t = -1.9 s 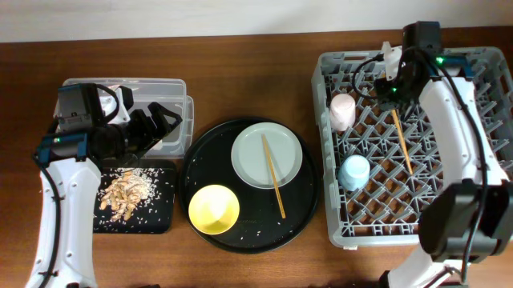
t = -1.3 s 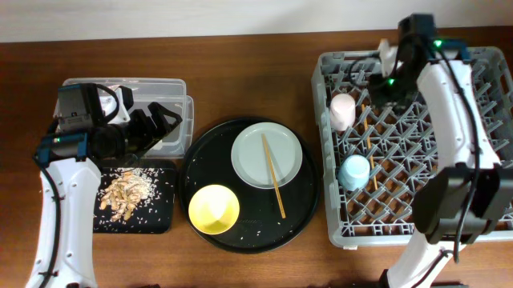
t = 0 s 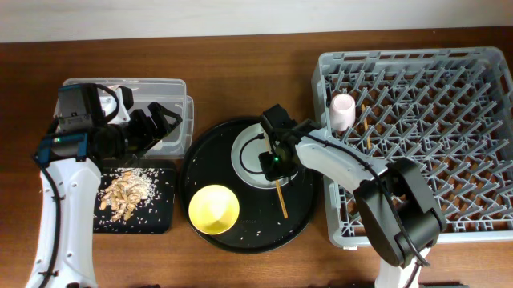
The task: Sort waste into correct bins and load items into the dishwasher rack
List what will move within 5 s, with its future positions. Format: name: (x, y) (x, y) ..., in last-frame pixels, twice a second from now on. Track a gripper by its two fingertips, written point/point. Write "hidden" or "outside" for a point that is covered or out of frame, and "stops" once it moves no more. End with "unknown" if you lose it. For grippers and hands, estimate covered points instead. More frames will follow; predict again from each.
wooden chopstick: (275, 176) (277, 154) (398, 106) (387, 117) (375, 133) (370, 140) stops
yellow bowl: (214, 210) (214, 210) (214, 210) (214, 210) (214, 210) (214, 210) (214, 210) (214, 210) (214, 210) hidden (331, 89)
robot's left gripper: (154, 142)/(180, 119) (154, 142)/(180, 119) (154, 142)/(180, 119) (154, 142)/(180, 119) (154, 142)/(180, 119) (154, 142)/(180, 119) (142, 139)/(167, 115) (96, 166)/(113, 131) stops
robot's right gripper: (271, 173)/(275, 172) (275, 146)/(276, 146) (392, 104)/(393, 104) (381, 118)/(381, 118) (378, 119)/(382, 119) (324, 138)/(336, 139) (224, 200)/(235, 190) (188, 226)/(198, 211) (202, 230)/(203, 228) (194, 209)/(194, 209) (374, 68)/(374, 68)

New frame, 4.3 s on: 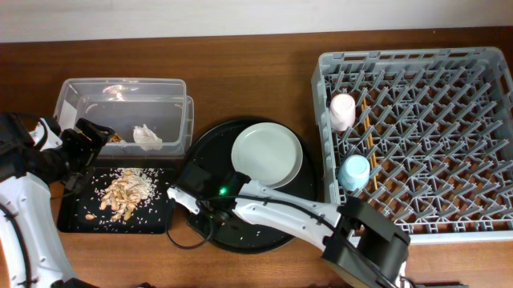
yellow bowl: hidden (293, 105) (388, 65) (382, 72) (391, 78) (417, 88) hidden (421, 94) stops
robot's right gripper: (199, 224)/(199, 224) (281, 109)/(281, 109) (391, 63)/(391, 63) (386, 70)/(386, 70) (387, 80)/(387, 80) (407, 99)/(408, 101) (371, 105)/(377, 104) (286, 158)/(302, 154) (291, 158)/(307, 156) (288, 162)/(303, 161) (273, 179)/(287, 176)

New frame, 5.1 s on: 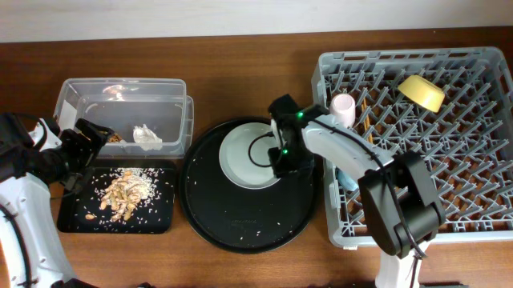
pale grey plate: (254, 155) (254, 155) (266, 146) (278, 137) (356, 131) (397, 134) (387, 129) (394, 128) stops
robot's right gripper: (276, 176)/(289, 173) (283, 152)/(296, 151) (276, 157)/(285, 155) (286, 150)/(286, 150) (413, 104)/(413, 104) (429, 115)/(429, 115) (395, 92)/(396, 92) (369, 75)/(405, 65) (315, 82)/(351, 72) (315, 82)/(350, 72) (349, 76)/(399, 54)

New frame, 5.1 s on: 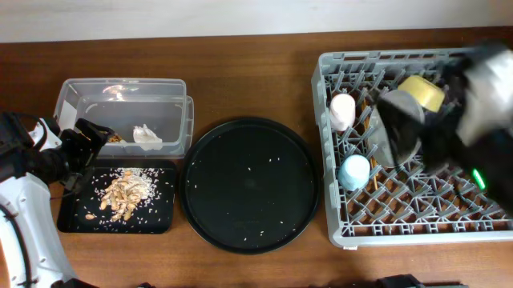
robot's left gripper: (95, 166)/(112, 132) (95, 166)/(112, 132) (95, 166)/(112, 132) (95, 166)/(112, 132) (95, 166)/(112, 132) (100, 164)/(121, 131) (133, 165)/(172, 149) (128, 175)/(165, 166) (138, 185)/(175, 182) (133, 181)/(178, 185) (127, 183)/(172, 183)
robot's right gripper: (380, 107)/(441, 77) (399, 257)/(461, 231) (354, 173)/(399, 161) (352, 178)/(393, 171) stops

